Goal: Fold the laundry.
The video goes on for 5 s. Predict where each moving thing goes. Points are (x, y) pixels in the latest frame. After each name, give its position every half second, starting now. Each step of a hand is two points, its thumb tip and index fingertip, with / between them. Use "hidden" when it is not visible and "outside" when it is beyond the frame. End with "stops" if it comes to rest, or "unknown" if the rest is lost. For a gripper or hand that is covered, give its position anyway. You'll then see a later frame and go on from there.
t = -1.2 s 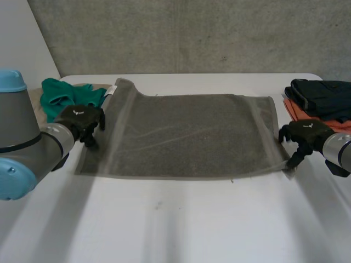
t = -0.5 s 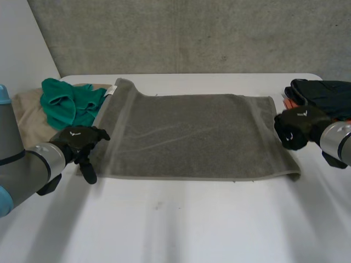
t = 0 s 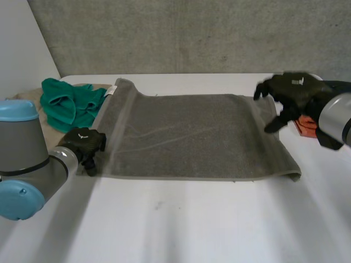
grey-brown towel: (188, 135) (188, 135) (188, 134) (201, 130) (194, 131) (207, 164) (232, 106) (227, 95) (210, 85) (175, 112) (164, 143)
left robot hand: (92, 174)/(103, 150) (87, 170)/(99, 150) (88, 146)/(95, 135) (97, 103)/(107, 95) (83, 138)/(92, 127) (84, 178)/(94, 171) (88, 54)/(97, 31) (140, 100)/(151, 56) (160, 124)/(174, 92) (117, 120)/(128, 103) (99, 143)/(109, 127)
right robot hand: (267, 130)/(256, 99) (281, 165)/(270, 139) (286, 164)/(276, 137) (293, 182)/(275, 152) (306, 145)/(299, 135) (324, 169)/(307, 159) (318, 34)/(312, 21) (303, 39)/(295, 25) outside (284, 111)/(276, 100) (283, 133)/(275, 122)

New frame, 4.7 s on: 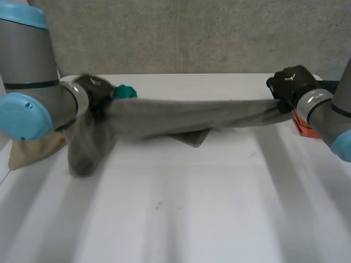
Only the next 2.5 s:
grey-brown towel: (160, 123) (167, 156) (162, 152) (181, 80) (178, 128) (171, 133)
left robot hand: (99, 119)/(110, 107) (99, 159)/(109, 140) (86, 140)/(95, 130) (71, 68)/(78, 58) (91, 157)/(99, 141) (80, 158)/(90, 133)
right robot hand: (284, 111)/(276, 100) (282, 148)/(274, 137) (281, 139)/(274, 129) (290, 63)/(285, 50) (280, 149)/(272, 136) (280, 158)/(270, 142)

